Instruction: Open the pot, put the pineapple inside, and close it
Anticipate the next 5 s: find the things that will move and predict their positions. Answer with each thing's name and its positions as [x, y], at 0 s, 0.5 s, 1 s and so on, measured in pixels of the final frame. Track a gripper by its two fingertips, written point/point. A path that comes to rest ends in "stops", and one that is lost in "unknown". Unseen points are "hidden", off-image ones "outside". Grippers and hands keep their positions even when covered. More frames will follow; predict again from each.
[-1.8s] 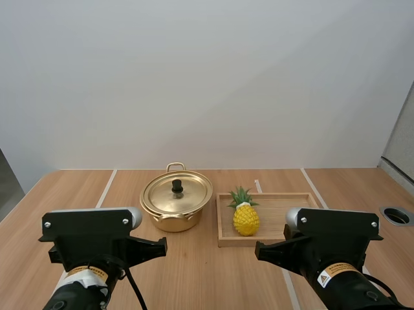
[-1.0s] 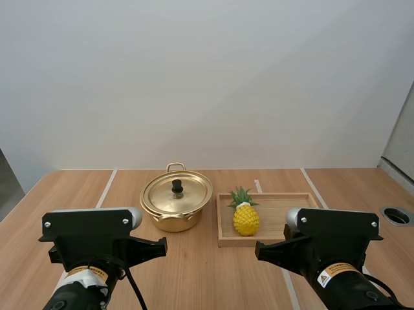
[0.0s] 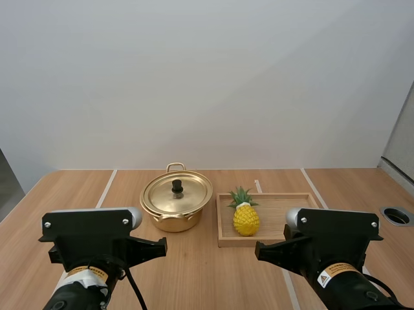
robot's left gripper: [128, 220]/[128, 220] [128, 220]/[128, 220] [127, 220]/[128, 220] [102, 223]/[142, 218] [29, 66]/[105, 80] [88, 60]/[137, 78] [162, 143]/[186, 159] [167, 172]/[188, 183] [166, 174]/[184, 185] [171, 178]/[188, 188] [175, 181]/[186, 188]
robot's right gripper: [289, 228]/[289, 228] [289, 228]/[289, 228] [293, 228]/[293, 228] [282, 227]/[320, 229] [329, 144]/[385, 132] [316, 110]/[365, 93] [277, 152]/[314, 141] stops

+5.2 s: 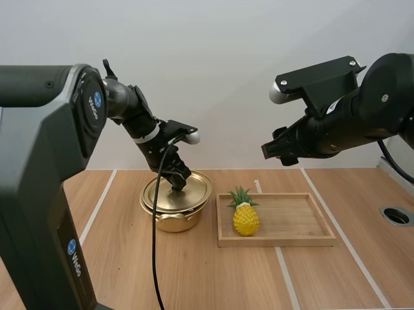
gold pot lid with black knob: [177, 191] [180, 131] hidden hidden hidden hidden hidden hidden hidden hidden hidden
yellow toy pineapple: [245, 213] [245, 213] [245, 213] [245, 213] [245, 213] [246, 213] [247, 201] [286, 82] [314, 37] [249, 82] [194, 142]
robot's left gripper: [176, 180]/[183, 184] [177, 125]/[185, 130] outside outside stops
robot's right gripper: [276, 150]/[313, 139] [275, 149]/[312, 139] [267, 143]/[304, 135] [246, 173]/[276, 169] [235, 206]/[261, 203] [231, 218]/[255, 216] [233, 217]/[256, 214] [258, 82]/[290, 78] [297, 36]/[338, 34] [216, 97]/[242, 88] [176, 160]/[193, 146]

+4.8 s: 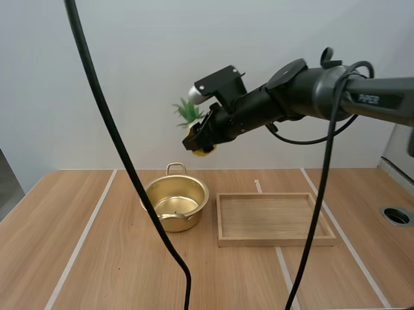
gold pot lid with black knob: hidden hidden hidden hidden hidden hidden hidden hidden [149, 12] [162, 96] [173, 168]
yellow toy pineapple: [197, 130] [188, 160] [179, 189] [180, 196] [182, 196] [179, 202] stops
robot's left gripper: outside outside outside outside outside outside outside outside outside/[155, 1] [164, 114]/[174, 118] [170, 158]/[179, 161]
robot's right gripper: [186, 143]/[206, 129] [174, 171]/[190, 159] [171, 198]/[185, 185] [176, 212]/[188, 196] [176, 210]/[190, 195] [176, 210]/[191, 193] [174, 152]/[193, 135] [207, 76]/[237, 66] [278, 8]/outside [286, 9]/outside [286, 20]/[333, 5]

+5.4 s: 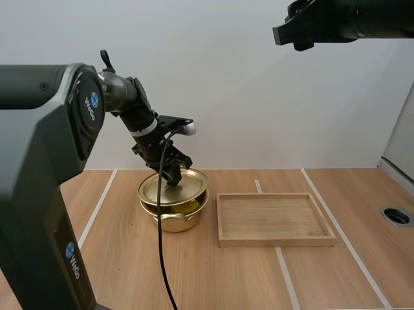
robot's left gripper: [170, 175]/[178, 178] [171, 181]/[179, 183] [170, 184]/[178, 187] [168, 186]/[184, 191] [162, 127]/[185, 135] outside outside [71, 70]/[127, 69] [79, 98]/[134, 103] [53, 134]/[108, 134] [74, 198]/[120, 195]
robot's right gripper: [289, 22]/[336, 5] [288, 25]/[335, 8] [286, 31]/[332, 14] [286, 31]/[332, 15] [286, 32]/[332, 16] [280, 51]/[323, 40] [272, 52]/[314, 50] [309, 49]/[360, 47] [306, 140]/[349, 140] [290, 150]/[332, 142] [289, 186]/[328, 181]

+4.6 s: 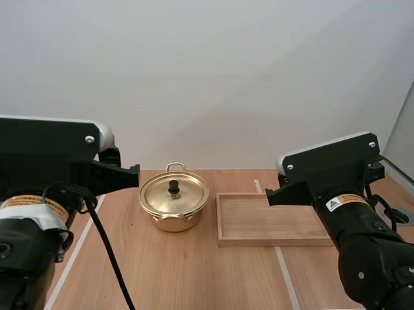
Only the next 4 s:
robot's left gripper: [58, 141]/[112, 141] [74, 201]/[119, 197] [78, 205]/[122, 200] [89, 204]/[112, 201] [105, 203]/[105, 203] [118, 217]/[118, 217] [128, 215]/[128, 215] [136, 218]/[136, 218] [136, 218]/[136, 218]
robot's right gripper: [286, 163]/[327, 153] [288, 189]/[327, 185] [280, 204]/[318, 200] [288, 201]/[326, 193] [288, 202]/[319, 196] [288, 217]/[288, 217] [280, 217]/[280, 217] [294, 199]/[294, 199] [305, 208]/[305, 208]

